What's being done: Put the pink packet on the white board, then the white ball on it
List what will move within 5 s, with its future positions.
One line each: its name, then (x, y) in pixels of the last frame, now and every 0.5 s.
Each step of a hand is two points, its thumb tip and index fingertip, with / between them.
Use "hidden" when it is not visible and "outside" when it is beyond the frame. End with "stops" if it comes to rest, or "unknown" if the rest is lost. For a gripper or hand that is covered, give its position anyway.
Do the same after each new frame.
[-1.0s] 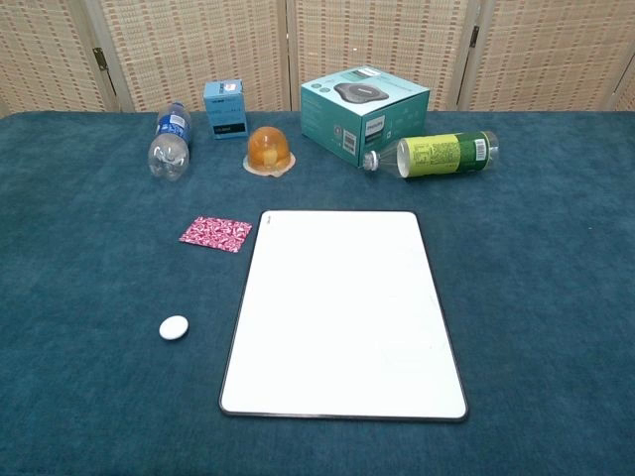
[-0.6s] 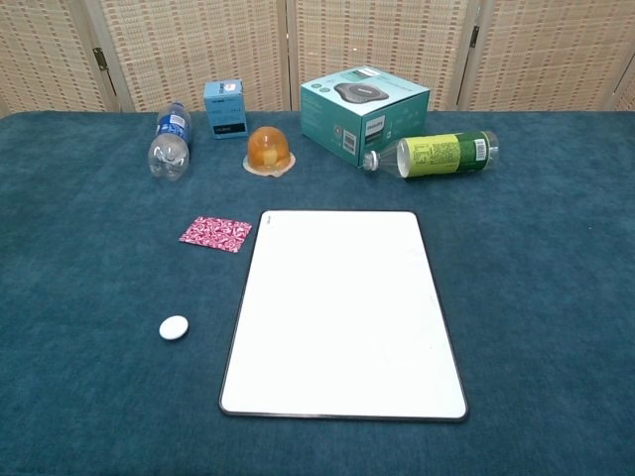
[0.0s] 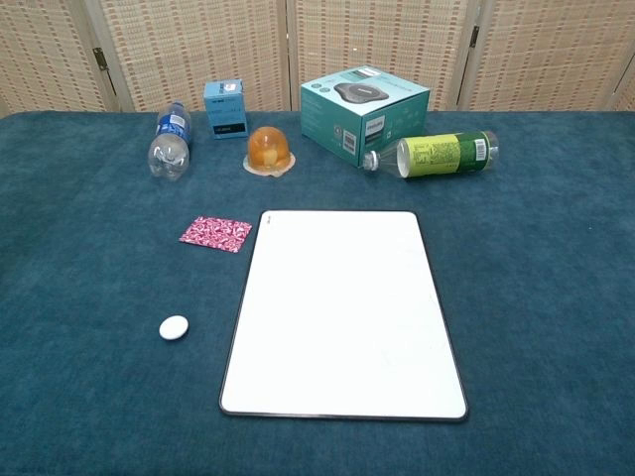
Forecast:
pink patterned packet: (215, 234) (215, 234) (215, 234) (215, 234) (215, 234) (215, 234) (215, 234) (218, 234) (257, 220) (294, 260) (308, 298)
silver and black robot hand: outside (33, 201)/(78, 110) (136, 220)/(181, 164) (176, 230)/(212, 189) (202, 243)/(237, 205) (210, 250)/(242, 215) (215, 252)/(241, 221) (218, 250)/(241, 220) (253, 240)/(284, 206) (282, 277)/(326, 236) (288, 303)/(348, 243)

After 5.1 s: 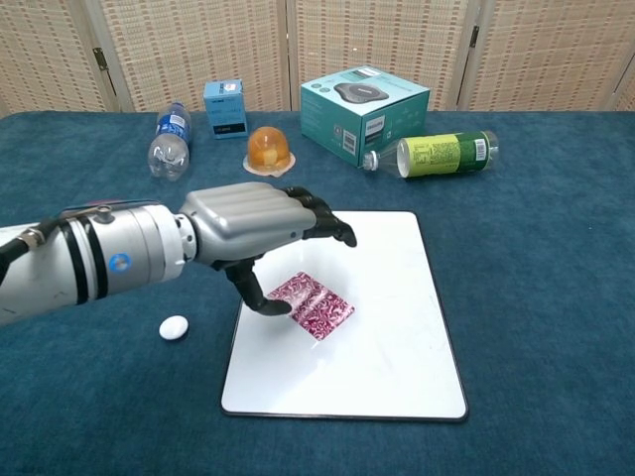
round white magnet: (174, 327) (174, 327) (174, 327) (174, 327) (171, 331) (178, 330) (210, 306) (285, 288) (315, 294) stops
silver and black robot hand: (290, 308)/(352, 245) (210, 300)/(253, 264) (158, 331)/(194, 300) (156, 341)/(188, 312) (158, 341)/(179, 318) (165, 337)/(187, 317) (197, 313)/(218, 292) (271, 296)/(291, 274) (302, 299)/(326, 274) (258, 259)/(296, 207) (199, 199)/(232, 137)

